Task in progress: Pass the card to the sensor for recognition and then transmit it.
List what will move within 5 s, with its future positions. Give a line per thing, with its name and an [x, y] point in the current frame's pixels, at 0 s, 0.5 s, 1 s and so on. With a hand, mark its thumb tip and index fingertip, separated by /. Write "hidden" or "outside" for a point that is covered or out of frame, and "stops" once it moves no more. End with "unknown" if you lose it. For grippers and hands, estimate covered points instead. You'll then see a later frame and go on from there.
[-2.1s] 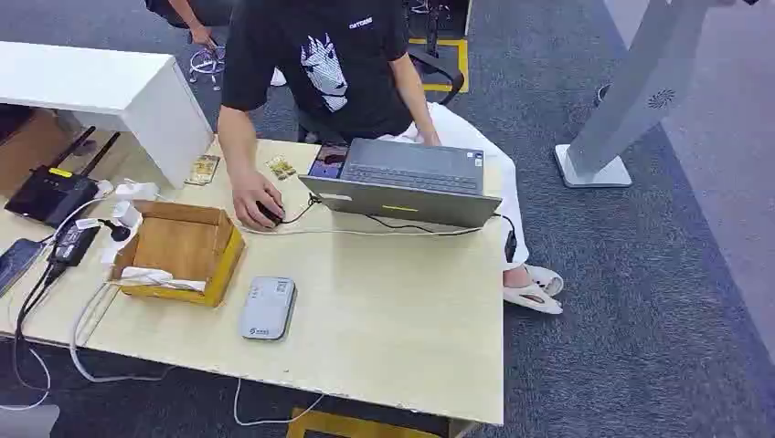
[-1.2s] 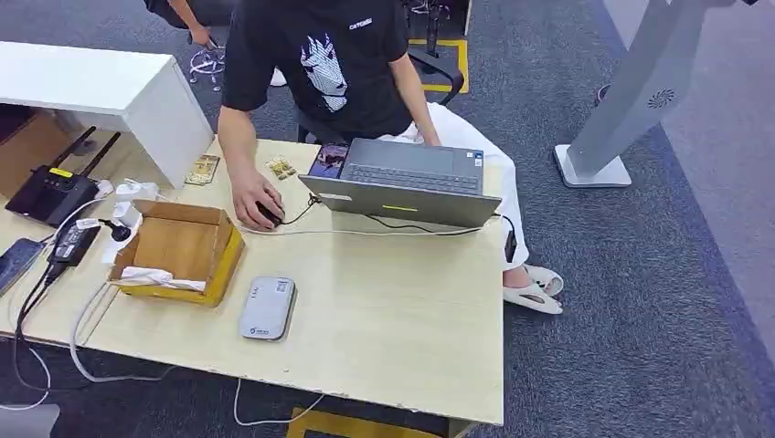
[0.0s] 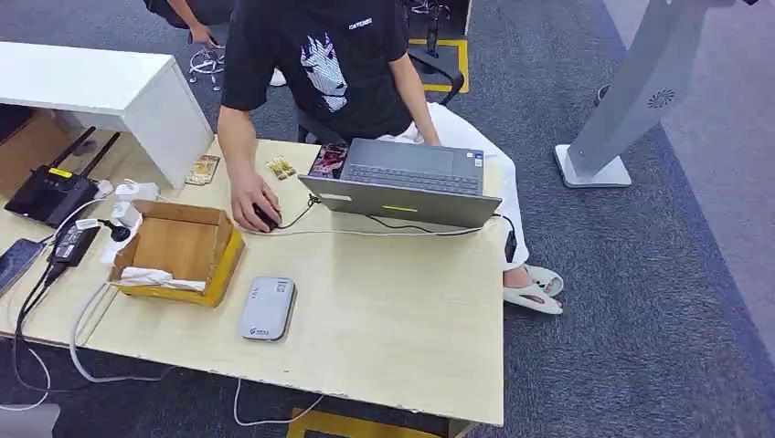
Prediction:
gold printed card: [281, 168] [281, 168] [281, 168] [281, 161] [276, 148] [231, 145] [183, 167] [194, 185] [189, 196] [204, 222] [235, 260]
five-fingered robot hand: outside outside outside outside [66, 330]/[2, 334] [115, 259]/[27, 240] [170, 211]/[85, 154] [189, 201]/[131, 149] [178, 204]/[148, 176] [191, 224]/[180, 211] [227, 262]/[221, 248]
human hand on the left: [279, 207]/[277, 223] [281, 208]/[279, 223] [285, 206]/[280, 224] [291, 166]/[283, 182] [282, 131]/[275, 142] [229, 133]/[223, 142] [194, 160]/[185, 167] [239, 169]/[232, 175] [290, 155]/[291, 164] [304, 156]/[308, 168] [269, 176]/[267, 188]

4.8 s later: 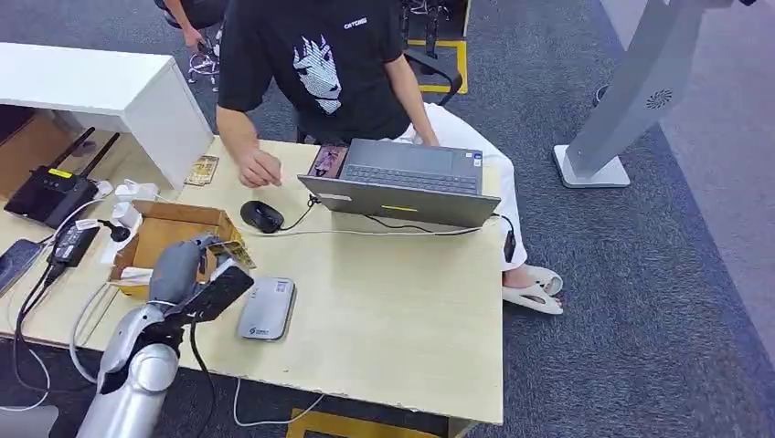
gold printed card: [232, 252] [239, 273] [241, 287] [240, 283] [189, 215] [159, 175] hidden hidden [186, 277] stops
gold printed card: [237, 255] [240, 276] [242, 289] [241, 286] [194, 219] [198, 256] [200, 271] stops
five-fingered robot hand: [222, 252]/[214, 238] [236, 278]/[231, 263] [239, 294]/[234, 279] [239, 290]/[235, 276] [184, 223]/[179, 205] [149, 181]/[148, 161] [147, 169]/[117, 111] [174, 220]/[125, 144] [181, 277]/[129, 200] [178, 307]/[135, 232] [178, 324]/[143, 247]
human hand on the left: [280, 171]/[279, 184] [252, 185]/[249, 195] [251, 186]/[247, 197] [251, 186]/[248, 197] [240, 168]/[234, 185] [170, 150]/[164, 171] [130, 173]/[130, 196] [156, 237]/[142, 255] [161, 268]/[143, 293] [162, 275]/[153, 292] [167, 279]/[158, 294]

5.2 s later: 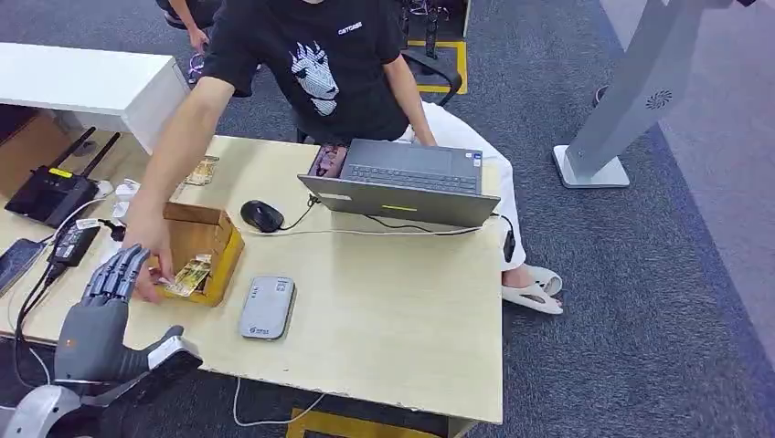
gold printed card: [189, 277] [173, 252] [178, 271] [185, 232] [187, 246] [182, 286] stops
five-fingered robot hand: [179, 328]/[147, 250] [164, 326]/[129, 255] [156, 329]/[123, 259] [149, 327]/[119, 256] [148, 325]/[119, 252] [152, 324]/[124, 250] [154, 324]/[127, 250] [157, 323]/[131, 250] [165, 319]/[144, 248] [172, 316]/[157, 247] [176, 311]/[164, 252]
human hand on the left: [170, 279]/[157, 298] [155, 243]/[157, 255] [165, 257]/[167, 271] [178, 239]/[179, 252] [179, 253]/[176, 266] [166, 255]/[155, 268] [200, 204]/[183, 217] [270, 176]/[262, 189] [290, 172]/[283, 186] [310, 168]/[304, 183] [321, 166]/[317, 182]

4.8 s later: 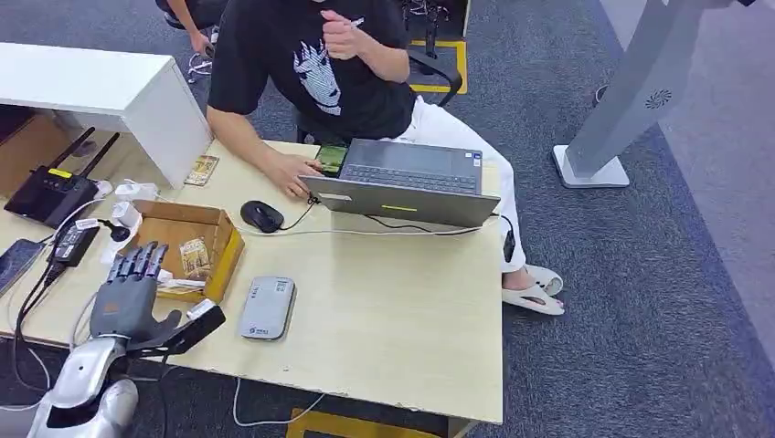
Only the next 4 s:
gold printed card: [180, 289] [180, 289] [180, 289] [152, 250] [116, 202] [108, 168] [156, 174] [216, 172] [235, 169]
five-fingered robot hand: [177, 313]/[165, 246] [175, 307]/[164, 262] [173, 300]/[163, 278] [146, 260]/[134, 241] [112, 212]/[99, 191] [104, 178]/[86, 149] [141, 194]/[110, 134] [138, 258]/[89, 202] [34, 344]/[0, 333]
human hand on the left: [322, 166]/[317, 182] [320, 166]/[317, 182] [319, 167]/[316, 182] [240, 166]/[239, 188] [142, 164]/[143, 195] [92, 158]/[96, 189] [125, 164]/[138, 187] [185, 165]/[204, 190] [209, 159]/[226, 183]
human hand on the right: [322, 12]/[325, 27] [309, 8]/[306, 17] [297, 3]/[288, 8] outside outside outside outside outside outside

